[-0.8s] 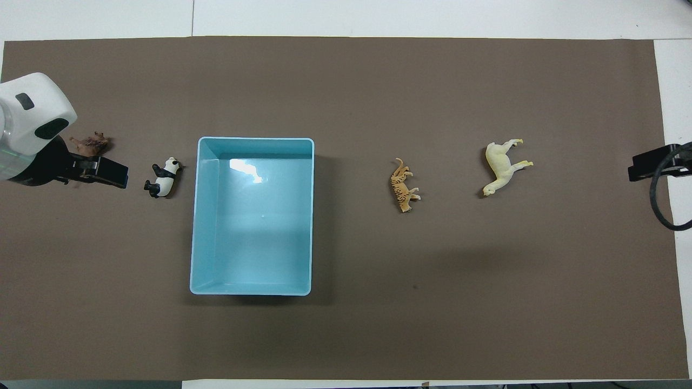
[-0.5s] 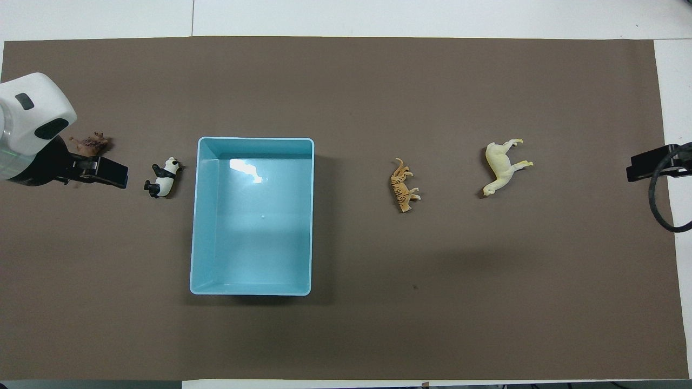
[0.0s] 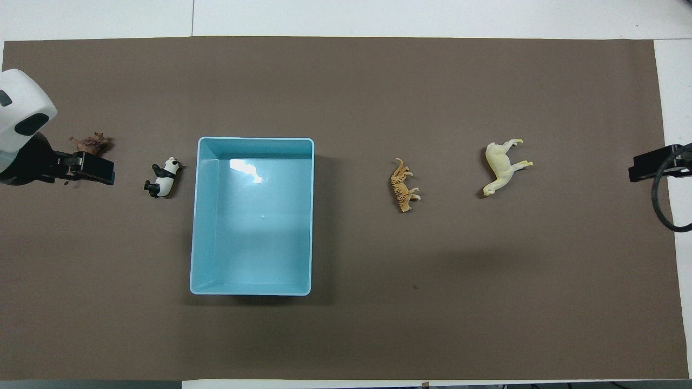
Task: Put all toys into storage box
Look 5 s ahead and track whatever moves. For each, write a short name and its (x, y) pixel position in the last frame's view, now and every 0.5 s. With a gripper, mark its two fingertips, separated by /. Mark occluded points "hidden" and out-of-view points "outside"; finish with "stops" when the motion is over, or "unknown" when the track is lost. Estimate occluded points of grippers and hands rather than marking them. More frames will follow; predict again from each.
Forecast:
black and white toy panda: (163, 178) (163, 178) (163, 178) (162, 177) (149, 169) (176, 169) (220, 193) (232, 207) stops
cream toy horse: (503, 165) (503, 165) (503, 165) (503, 165) (503, 165) (503, 165) (502, 165) (499, 165) (459, 152) (356, 175) (266, 216)
robot's left gripper: (109, 177)/(53, 176) (122, 160)/(74, 161) (161, 174)/(122, 175) (178, 183)/(142, 183) (163, 179)/(147, 179) (157, 157)/(139, 161) (234, 184)/(206, 193) (128, 148)/(82, 154) (81, 140)/(36, 140) (97, 141)/(55, 140) (99, 143)/(60, 142)
robot's right gripper: outside/(635, 174) (689, 162)/(627, 164) (623, 150)/(571, 153) (540, 139)/(496, 148) (520, 147)/(480, 159) (519, 149)/(483, 160) (510, 148)/(478, 158) (499, 153)/(481, 160) (488, 140)/(467, 146) (332, 164)/(307, 165) (268, 206)/(244, 206)

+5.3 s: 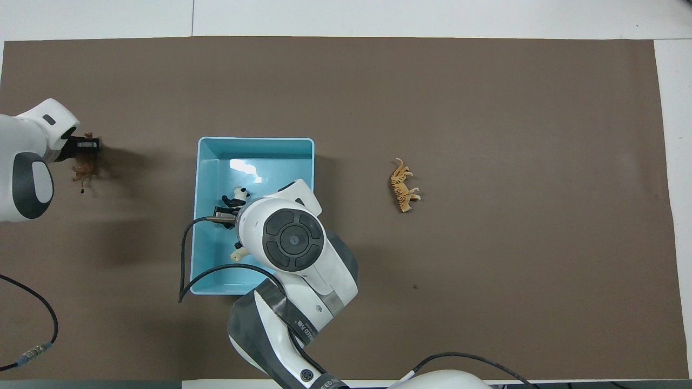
brown toy lion: (85, 161) (92, 159) (139, 164) (212, 190) (260, 212) (272, 218) (272, 218) hidden (272, 218) stops
orange toy tiger: (403, 187) (403, 187) hidden (403, 187) (403, 187) (403, 187) (334, 178) hidden (298, 182) stops
robot's left gripper: (95, 144)/(73, 144) (99, 148)/(83, 149) (135, 144)/(116, 150) (238, 186)/(222, 194) (211, 181)/(168, 200) (140, 193)/(87, 198) (124, 200)/(68, 202) (110, 196)/(54, 199) (123, 188)/(67, 189) (130, 183)/(76, 185) (125, 173)/(70, 175)
robot's right gripper: (264, 219)/(235, 214) (316, 188)/(270, 173) (405, 151)/(363, 152) (420, 170)/(383, 176) (418, 177)/(390, 183) (413, 179)/(393, 183) (357, 161)/(331, 160) (283, 196)/(255, 193) (311, 176)/(267, 157) (484, 94)/(437, 94) (597, 123)/(547, 125)

